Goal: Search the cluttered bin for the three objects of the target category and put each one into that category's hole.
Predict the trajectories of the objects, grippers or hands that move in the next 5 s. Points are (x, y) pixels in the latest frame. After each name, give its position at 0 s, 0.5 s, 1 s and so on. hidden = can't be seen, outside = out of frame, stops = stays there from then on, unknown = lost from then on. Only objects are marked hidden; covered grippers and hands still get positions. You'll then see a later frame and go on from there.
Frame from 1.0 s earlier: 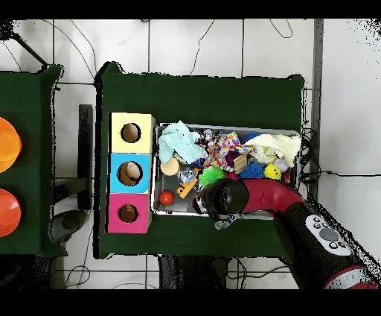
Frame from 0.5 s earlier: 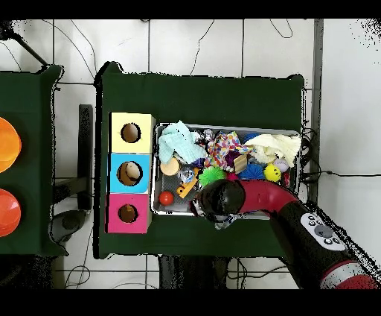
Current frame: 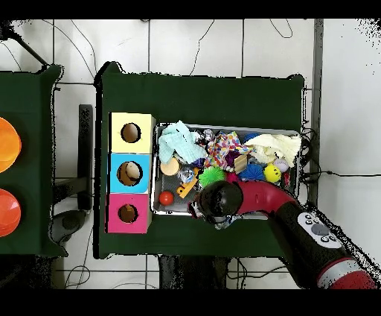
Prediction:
small clear plastic water bottle: (228, 218) (228, 218) (228, 218) (228, 218) (228, 218) (228, 218) (227, 219) (226, 227) (223, 240) stops

